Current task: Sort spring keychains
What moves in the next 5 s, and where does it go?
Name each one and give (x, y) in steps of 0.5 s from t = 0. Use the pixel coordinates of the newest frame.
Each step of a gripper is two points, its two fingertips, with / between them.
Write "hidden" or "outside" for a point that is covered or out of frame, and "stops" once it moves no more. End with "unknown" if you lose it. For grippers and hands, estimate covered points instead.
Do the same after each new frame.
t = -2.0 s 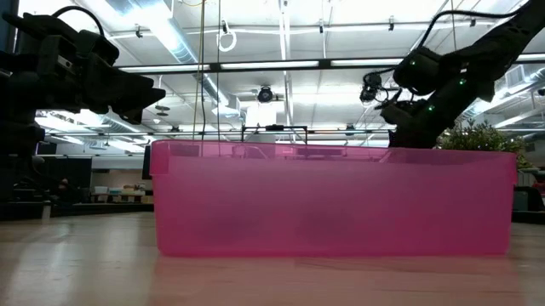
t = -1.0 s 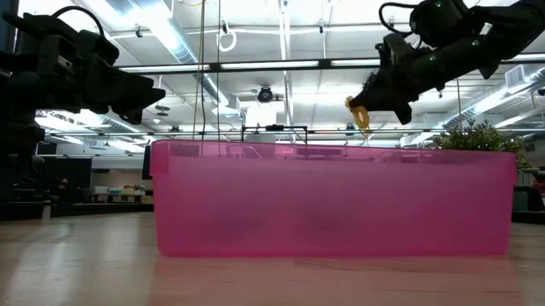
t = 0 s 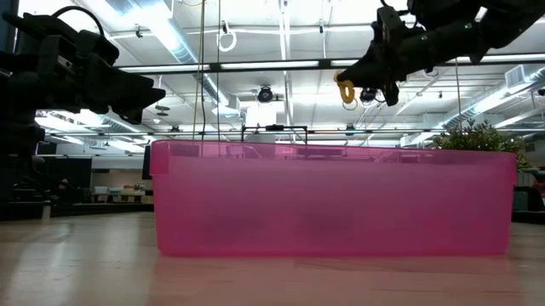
yellow spring keychain: (346, 89) (336, 94) (324, 100) (311, 106) (317, 110) (335, 120) (335, 124) (331, 125) (328, 124) (325, 124) (324, 123)
right gripper: (336, 77)/(337, 80) (326, 83)/(327, 86) (314, 89)/(315, 92) (301, 96)/(302, 98) (305, 100)/(307, 103) (321, 112)/(323, 115) (320, 118)/(323, 121) (317, 118)/(319, 121) (314, 117)/(316, 120) (311, 117)/(313, 119) (309, 116)/(312, 118)

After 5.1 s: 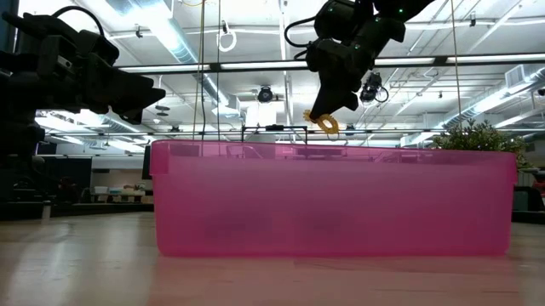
yellow spring keychain: (324, 123) (317, 121) (312, 142) hidden hidden hidden hidden hidden hidden hidden hidden
right gripper: (309, 116)/(312, 118) (305, 111)/(307, 114) (304, 110)/(310, 121) (302, 109)/(309, 120) (300, 109)/(308, 122) (320, 63)/(322, 80) (361, 1)/(355, 19) (426, 0)/(420, 3) (464, 0)/(457, 3) (470, 12)/(459, 24) (456, 58)/(445, 73)

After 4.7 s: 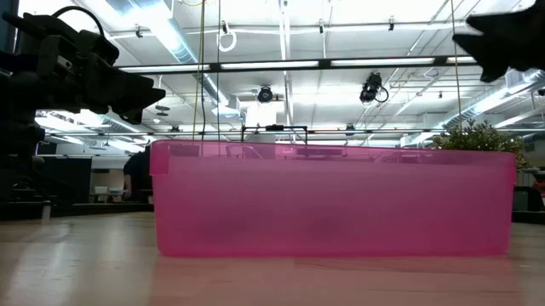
right gripper: (466, 20)/(452, 37) (450, 83)/(439, 96) stops

